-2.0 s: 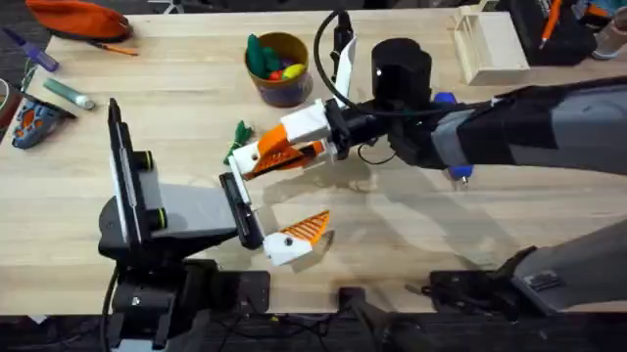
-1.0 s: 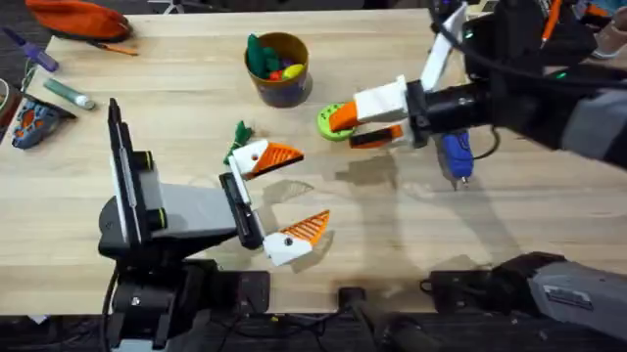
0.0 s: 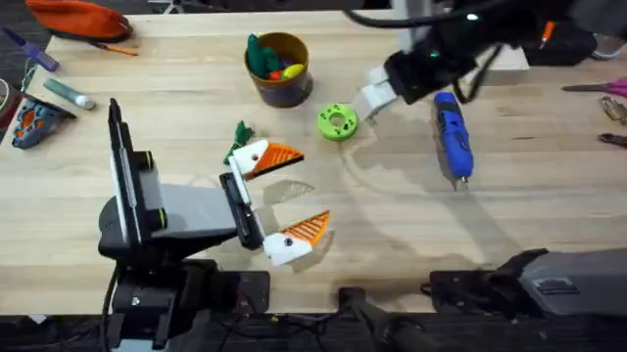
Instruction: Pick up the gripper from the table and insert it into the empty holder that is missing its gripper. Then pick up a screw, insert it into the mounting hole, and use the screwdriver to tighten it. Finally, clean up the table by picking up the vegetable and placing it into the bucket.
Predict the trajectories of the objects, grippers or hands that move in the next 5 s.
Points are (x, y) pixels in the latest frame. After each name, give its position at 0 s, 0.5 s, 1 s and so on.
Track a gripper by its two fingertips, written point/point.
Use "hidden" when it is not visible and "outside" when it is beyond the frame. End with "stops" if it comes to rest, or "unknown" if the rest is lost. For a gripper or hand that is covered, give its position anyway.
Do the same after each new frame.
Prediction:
small black screw: (338, 132) (338, 132) hidden hidden hidden (338, 132) (338, 132) (338, 132) (338, 127) (340, 121) (361, 89)
right gripper: (359, 119)/(362, 121) (338, 130)/(343, 133) (332, 136)/(338, 138) (332, 136)/(338, 138) (333, 133)/(339, 136) (335, 130)/(341, 134) (336, 131)/(340, 133) (336, 131)/(340, 133) (336, 125)/(340, 127) (338, 119)/(342, 121) (359, 87)/(362, 89)

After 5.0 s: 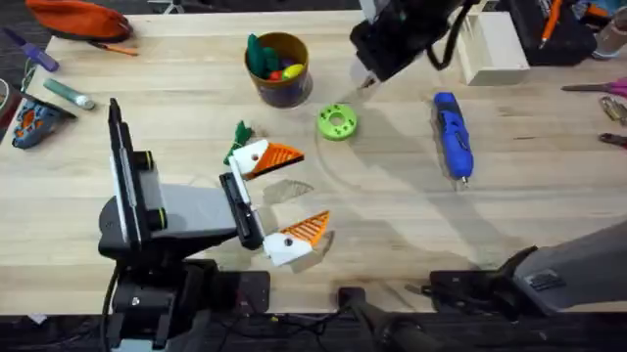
right gripper: (359, 87)/(362, 89) (349, 88)/(353, 90) (321, 110)/(324, 112) (293, 133)/(297, 135) (269, 146)/(273, 148) (259, 152)/(263, 154) (255, 154)/(259, 156) stops

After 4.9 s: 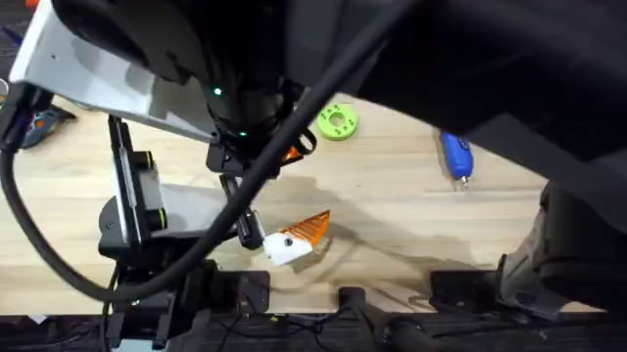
right gripper: (253, 156)/(257, 158) (253, 156)/(257, 158) (253, 156)/(257, 158) (253, 156)/(257, 158) (252, 159)/(258, 156) (251, 169)/(260, 153) (261, 172)/(274, 144) (289, 153)/(307, 126) (340, 139)/(363, 116) (369, 140)/(394, 119) (373, 140)/(400, 121)

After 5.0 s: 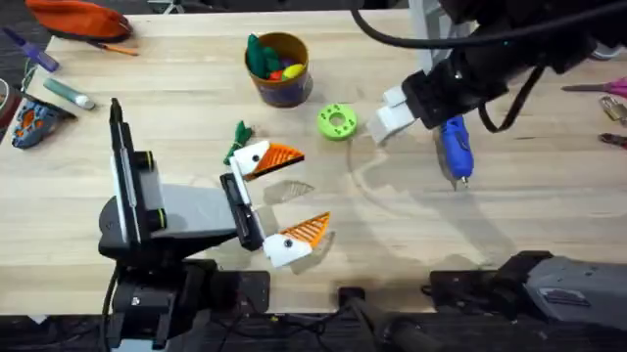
small black screw: (256, 158) (256, 158) (256, 158) (262, 176) (266, 187) stops
left gripper: (304, 156)/(329, 212) (304, 156)/(329, 212) (304, 156)/(329, 212) (311, 172)/(321, 194) (315, 181)/(316, 184) stops
right gripper: (373, 140)/(400, 121) (386, 135)/(412, 118) (384, 130)/(411, 114) (384, 130)/(411, 114) (385, 129)/(414, 114) (404, 122)/(450, 110) (432, 114)/(495, 110) (433, 119)/(490, 116) (430, 125)/(484, 124) (425, 132)/(476, 130) (426, 137)/(469, 135)

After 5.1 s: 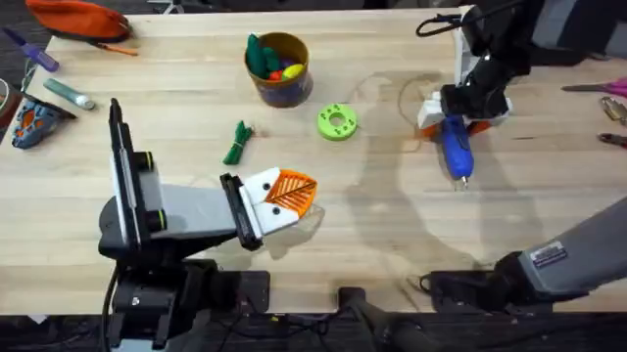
right gripper: (429, 137)/(467, 135) (437, 138)/(463, 136) (439, 139)/(463, 137) (438, 140)/(464, 137) (428, 139)/(475, 135) (423, 134)/(478, 131) (424, 125)/(477, 123) (424, 127)/(475, 126) (423, 133)/(473, 131) (429, 135)/(468, 133) (437, 136)/(464, 133)

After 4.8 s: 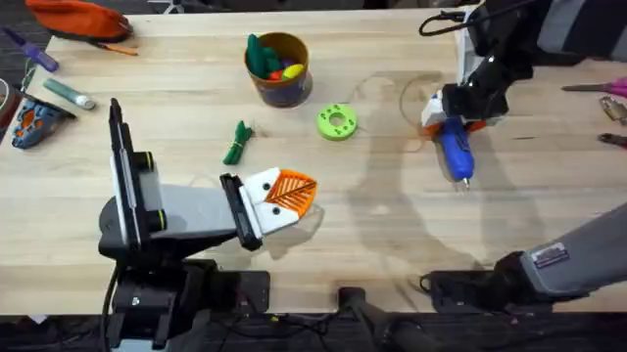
blue electric screwdriver: (455, 139) (453, 139) (454, 138) (467, 113) (457, 64) (448, 15) (397, 27) (335, 54) (329, 46) (322, 39) (318, 34)
right gripper: (434, 136)/(464, 133) (441, 136)/(464, 134) (442, 135)/(465, 133) (456, 109)/(480, 109) outside outside outside (319, 27)/(315, 37) (310, 20)/(309, 30) (300, 12)/(302, 24) (294, 7)/(298, 19)

